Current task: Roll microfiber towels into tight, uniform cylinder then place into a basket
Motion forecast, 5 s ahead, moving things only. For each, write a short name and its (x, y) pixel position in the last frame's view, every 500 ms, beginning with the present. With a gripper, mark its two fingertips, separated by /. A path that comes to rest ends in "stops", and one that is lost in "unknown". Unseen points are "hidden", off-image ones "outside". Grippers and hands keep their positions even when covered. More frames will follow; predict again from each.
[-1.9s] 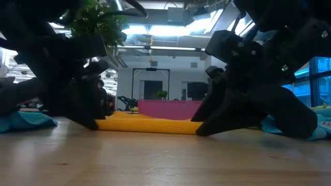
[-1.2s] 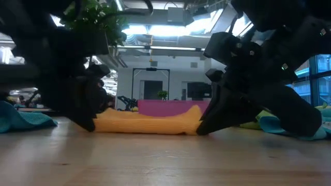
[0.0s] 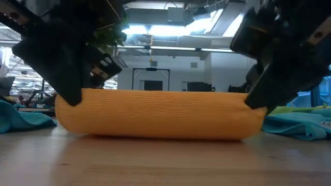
orange microfiber towel: (159, 115) (159, 117) (154, 113) (161, 116) (163, 115) (163, 114) (163, 114) (163, 114) (161, 119) (158, 121) (160, 122)
left gripper: (75, 105)/(81, 101) (95, 108)/(98, 105) (80, 101)/(85, 99) (95, 100)/(98, 99) (102, 103)/(102, 105) (104, 105)/(103, 107) (105, 107)/(103, 109) (105, 110)/(103, 111) (103, 112)/(101, 113) (104, 107)/(99, 116) (114, 103)/(92, 121)
right gripper: (248, 106)/(247, 103) (238, 114)/(240, 113) (242, 94)/(254, 111) (228, 69)/(245, 90) (212, 57)/(236, 76) (196, 68)/(216, 80) (180, 84)/(192, 87) (175, 88)/(184, 90) (175, 102)/(181, 102) (180, 108)/(186, 107) (185, 106)/(190, 105)

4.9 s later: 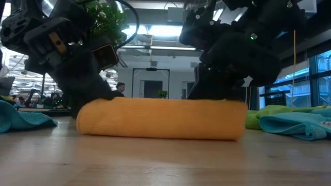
orange microfiber towel: (161, 119) (157, 131) (157, 131) (157, 131) (158, 131) (158, 131) (159, 131) (157, 129) (159, 118) (156, 111) (137, 125)
left gripper: (112, 99)/(93, 121) (122, 120)/(85, 123) (120, 83)/(89, 114) (99, 103)/(86, 111) (78, 135)/(93, 124) (74, 143)/(96, 128) (77, 142)/(99, 127) (93, 139)/(100, 129) (78, 117)/(85, 112) (80, 92)/(87, 90) (48, 101)/(56, 98)
right gripper: (187, 105)/(192, 105) (176, 110)/(182, 107) (179, 74)/(182, 71) (240, 106)/(219, 98) (254, 125)/(229, 113) (252, 145)/(228, 125) (251, 149)/(230, 128) (236, 144)/(234, 130) (248, 115)/(246, 108) (257, 102)/(260, 104) (254, 108)/(276, 128)

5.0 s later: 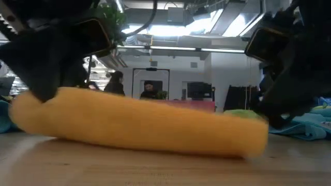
orange microfiber towel: (137, 125) (153, 113) (159, 114) (159, 115) (159, 119) (158, 122) stops
left gripper: (48, 101)/(56, 98) (85, 94)/(88, 95) (101, 104)/(98, 106) (105, 103)/(99, 108) (112, 97)/(95, 111) (130, 87)/(103, 106) (140, 57)/(119, 69) (121, 34)/(116, 38) (113, 80)/(124, 72) (125, 132)/(143, 113) (127, 136)/(144, 117)
right gripper: (254, 108)/(276, 128) (213, 47)/(235, 84) (187, 71)/(199, 66) (165, 91)/(175, 88) (163, 112)/(170, 109) (170, 125)/(176, 121) stops

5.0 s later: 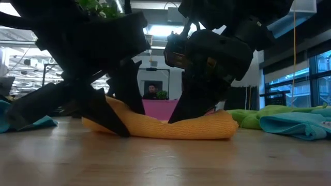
orange microfiber towel: (158, 125) (159, 125) (156, 124) (155, 123) (156, 123) (157, 122) (160, 117) (159, 105) (153, 121) (158, 120) (160, 120)
left gripper: (127, 136)/(144, 117) (131, 135)/(140, 121) (130, 133)/(135, 121) (130, 131)/(134, 119) (132, 130)/(136, 119) (134, 129)/(137, 118) (133, 123)/(137, 113) (127, 95)/(132, 91) (122, 123)/(127, 114) (137, 89)/(136, 75) (155, 76)/(146, 57)
right gripper: (169, 124)/(174, 120) (171, 114)/(176, 111) (196, 99)/(196, 95) (217, 109)/(207, 95) (217, 137)/(204, 110) (220, 138)/(215, 116) (224, 125)/(224, 112) (222, 111)/(224, 101) (215, 132)/(218, 120) (222, 134)/(224, 122) (225, 135)/(226, 123)

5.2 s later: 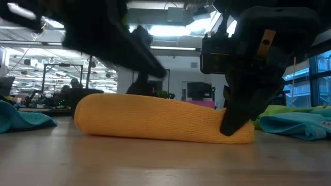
orange microfiber towel: (160, 120) (161, 121) (161, 122) (161, 121) (161, 121) (161, 122) (162, 122) (162, 123) (165, 125) (166, 126) (168, 124)
left gripper: (163, 76)/(151, 56) (156, 121)/(160, 107) (146, 130)/(150, 116) (148, 129)/(150, 117) (148, 129)/(150, 117) (148, 126)/(150, 115) (147, 113)/(150, 105) (145, 101)/(151, 95) (137, 131)/(148, 115) (137, 136)/(146, 120) (140, 133)/(144, 121)
right gripper: (225, 135)/(226, 123) (224, 135)/(226, 123) (222, 128)/(223, 116) (216, 106)/(219, 96) (195, 80)/(199, 71) (173, 116)/(178, 108) (172, 120)/(178, 114) (172, 125)/(177, 120) (172, 126)/(177, 120) (171, 125)/(176, 120) (193, 97)/(195, 89)

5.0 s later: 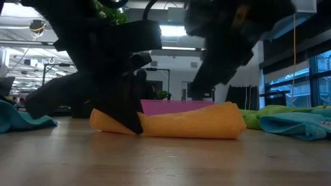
orange microfiber towel: (168, 124) (170, 122) (171, 123) (172, 122) (173, 121) (172, 122) (170, 123) (164, 123) (161, 122) (165, 118) (165, 118)
left gripper: (140, 133)/(144, 121) (144, 131)/(147, 119) (149, 131)/(151, 119) (150, 130)/(152, 119) (146, 131)/(149, 119) (144, 131)/(147, 119) (143, 131)/(146, 119) (138, 129)/(141, 118) (135, 119)/(136, 108) (138, 74)/(132, 59) (157, 86)/(152, 73)
right gripper: (193, 97)/(195, 89) (218, 73)/(216, 68) (222, 114)/(217, 98) (223, 134)/(218, 114) (220, 122)/(222, 109) (218, 125)/(221, 113) (217, 131)/(219, 119) (210, 130)/(214, 119) (205, 128)/(210, 118) (207, 128)/(212, 118) (208, 128)/(213, 118)

